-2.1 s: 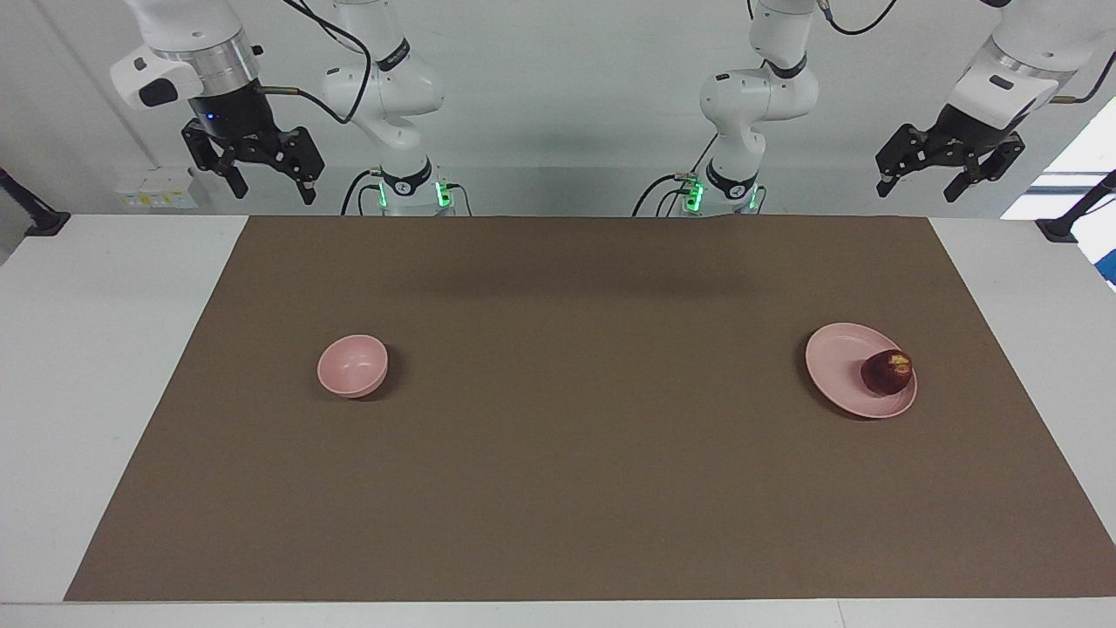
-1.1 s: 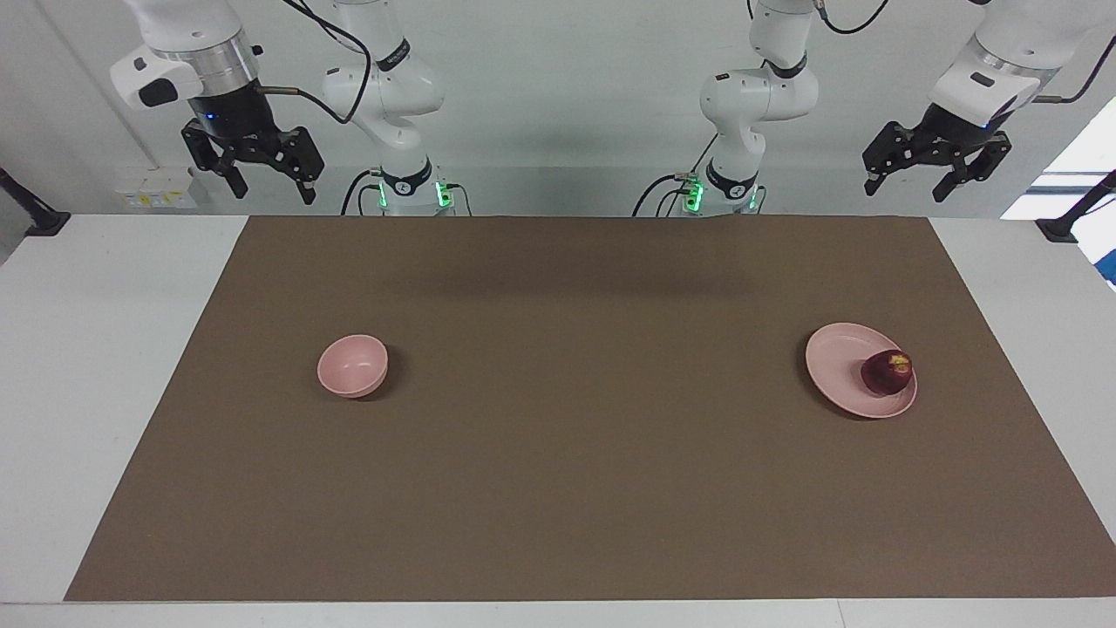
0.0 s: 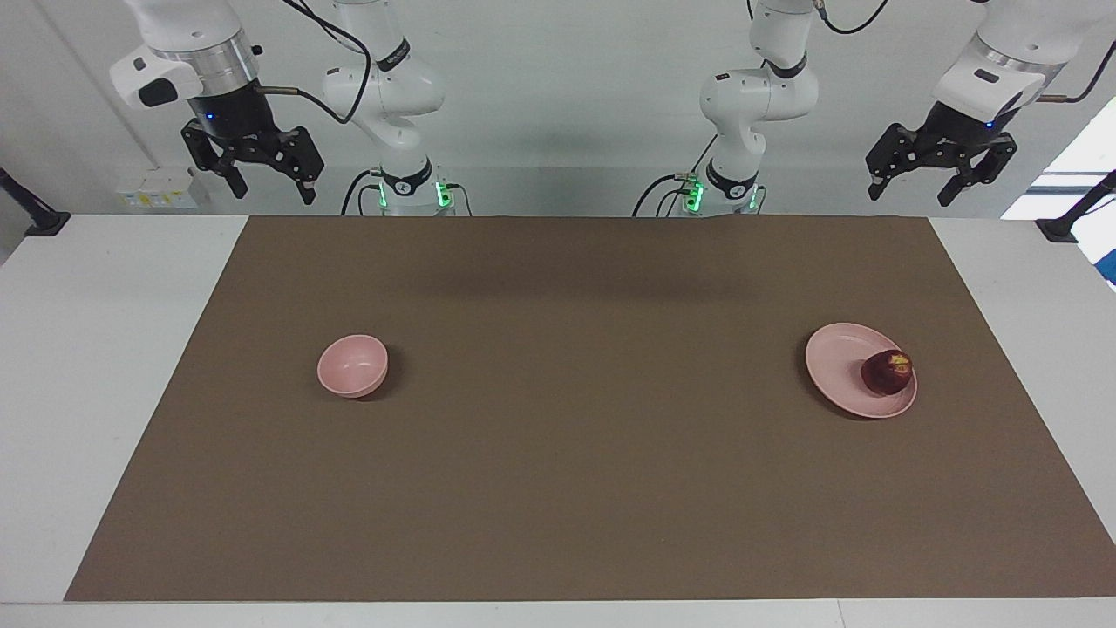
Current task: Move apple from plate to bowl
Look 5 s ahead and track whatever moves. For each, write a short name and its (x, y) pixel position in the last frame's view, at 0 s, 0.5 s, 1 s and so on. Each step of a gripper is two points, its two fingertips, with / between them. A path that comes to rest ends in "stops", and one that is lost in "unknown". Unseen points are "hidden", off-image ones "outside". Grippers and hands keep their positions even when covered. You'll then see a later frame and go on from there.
dark red apple: (886, 372) (886, 372) (886, 372) (886, 372) (886, 372) (886, 372) (886, 372) (886, 372) (885, 370) (870, 354) (799, 304)
robot's left gripper: (877, 195)/(942, 200) (877, 195)/(942, 200) (879, 217)/(942, 223) (868, 282)/(925, 289) (878, 315)/(933, 324) (875, 349)/(928, 357) (867, 358)/(918, 366) (871, 365)/(923, 372) (878, 369)/(913, 374) (872, 352)/(907, 356) (787, 296)/(820, 302)

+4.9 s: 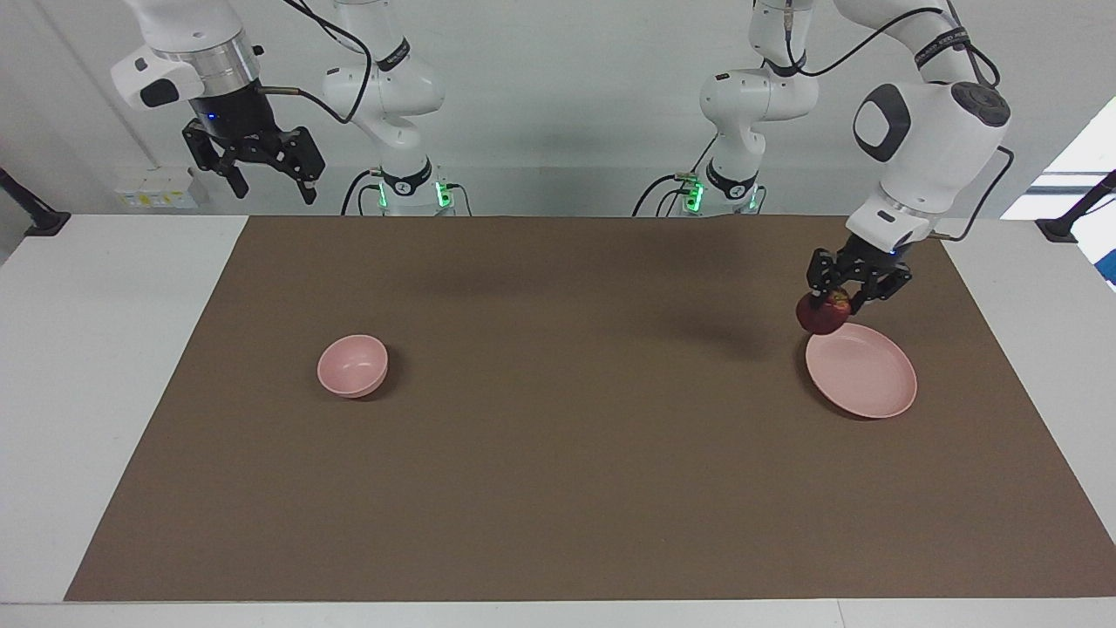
dark red apple: (823, 310) (714, 283) (632, 254) (610, 248) (582, 252) (579, 257) (584, 258) (587, 258) (584, 258) (565, 266) (436, 318)
robot's left gripper: (812, 304)/(846, 309) (694, 274)/(723, 283) (632, 243)/(654, 257) (595, 238)/(615, 255) (586, 240)/(605, 258) (587, 242)/(606, 260) (588, 244)/(607, 262) (589, 245)/(608, 262) (589, 245)/(608, 263) (598, 241)/(625, 266) (658, 265)/(702, 277)
robot's right gripper: (246, 193)/(309, 199) (285, 207)/(341, 212) (379, 245)/(424, 255) (456, 268)/(487, 287) (495, 258)/(511, 286) (530, 254)/(547, 282) (565, 255)/(587, 283) (574, 255)/(594, 280) (573, 254)/(591, 280) (508, 272)/(526, 296) (417, 318)/(451, 332)

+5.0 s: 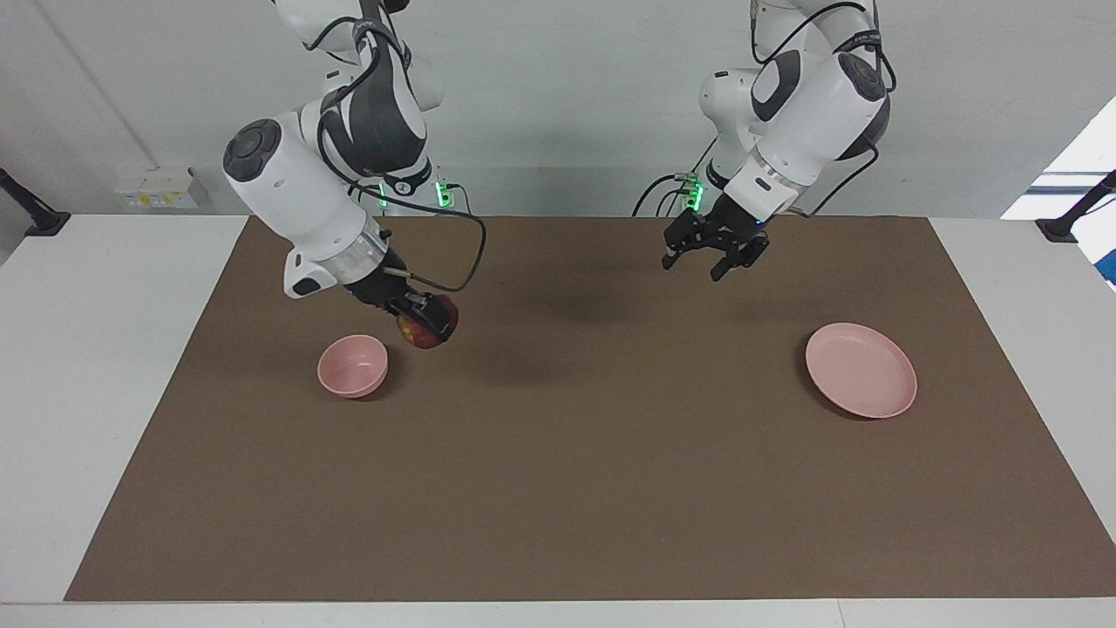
dark red apple: (427, 321) (380, 341) (352, 363) (351, 363) (352, 366) stops
robot's left gripper: (663, 266)/(708, 278) (731, 278)/(784, 281) (785, 255)/(845, 258) (851, 202)/(914, 207) (850, 181)/(914, 187) (855, 179)/(920, 184) stops
robot's right gripper: (411, 321)/(446, 335) (343, 358)/(385, 363) (329, 370)/(369, 370) (331, 369)/(372, 368) (334, 372)/(374, 372) (334, 372)/(374, 372) (330, 371)/(377, 371) (329, 372)/(376, 372) (294, 336)/(351, 338) (265, 242)/(327, 246) (246, 190)/(312, 194)

